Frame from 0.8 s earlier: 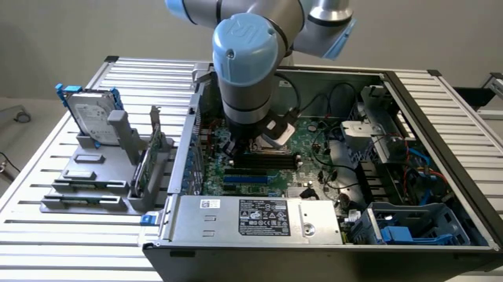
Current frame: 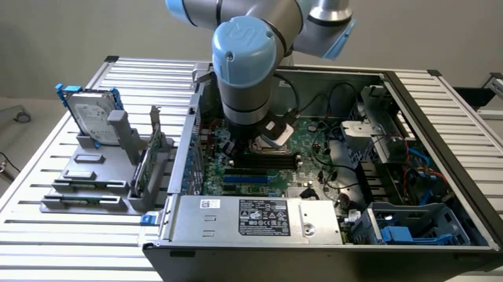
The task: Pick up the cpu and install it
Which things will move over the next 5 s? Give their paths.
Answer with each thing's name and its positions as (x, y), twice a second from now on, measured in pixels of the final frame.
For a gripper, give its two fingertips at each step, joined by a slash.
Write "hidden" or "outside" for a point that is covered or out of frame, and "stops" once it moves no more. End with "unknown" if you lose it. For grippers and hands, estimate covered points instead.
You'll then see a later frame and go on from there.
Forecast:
gripper: (248, 149)/(248, 148) (248, 149)/(248, 148) (248, 149)/(248, 149) (248, 150)/(248, 150) (248, 149)/(248, 149) (247, 146)/(248, 146) (247, 139)/(247, 139) (245, 135)/(246, 135) (244, 135)/(244, 135) stops

